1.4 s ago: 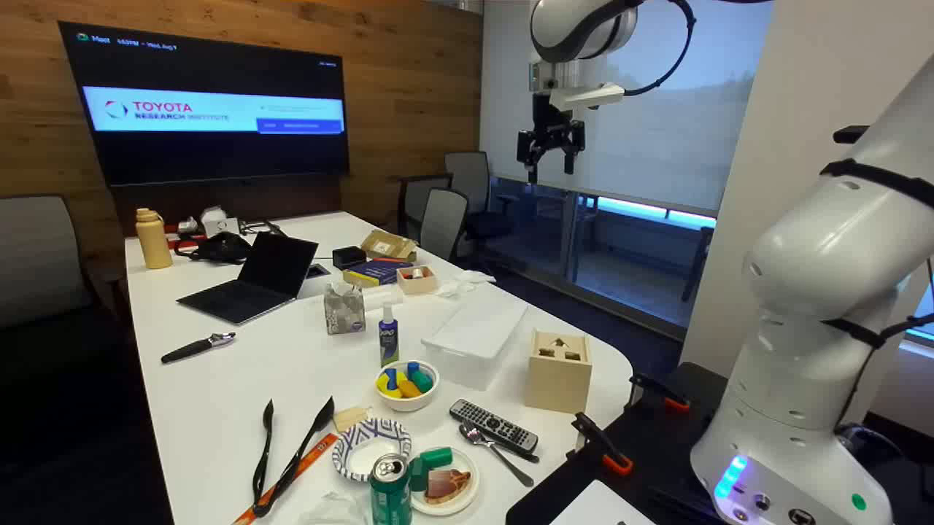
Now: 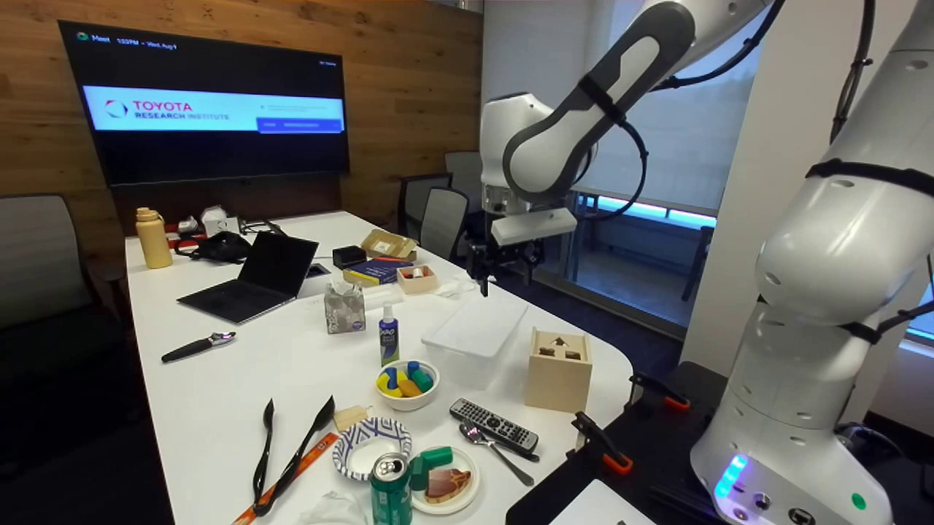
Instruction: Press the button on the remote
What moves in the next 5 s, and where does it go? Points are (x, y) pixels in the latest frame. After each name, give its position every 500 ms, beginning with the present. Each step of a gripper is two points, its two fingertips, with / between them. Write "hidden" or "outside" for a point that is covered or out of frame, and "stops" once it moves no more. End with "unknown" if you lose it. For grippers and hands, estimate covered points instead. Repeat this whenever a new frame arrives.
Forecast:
gripper: (524, 284)/(485, 294) (518, 328)/(479, 333) (514, 361)/(475, 365) (503, 394)/(472, 398) (492, 412)/(485, 413) (490, 421)/(490, 421) (492, 419)/(492, 419) (487, 416)/(487, 416) (483, 414)/(483, 414) (484, 413)/(484, 413) (488, 391)/(488, 391)

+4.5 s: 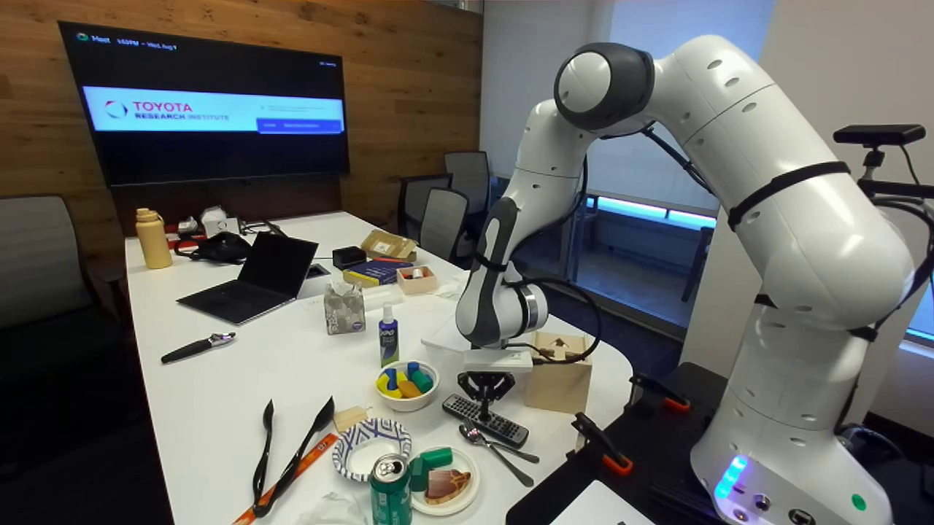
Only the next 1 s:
gripper: (485, 413)/(484, 413) (488, 389)/(487, 389) (495, 346)/(472, 352)

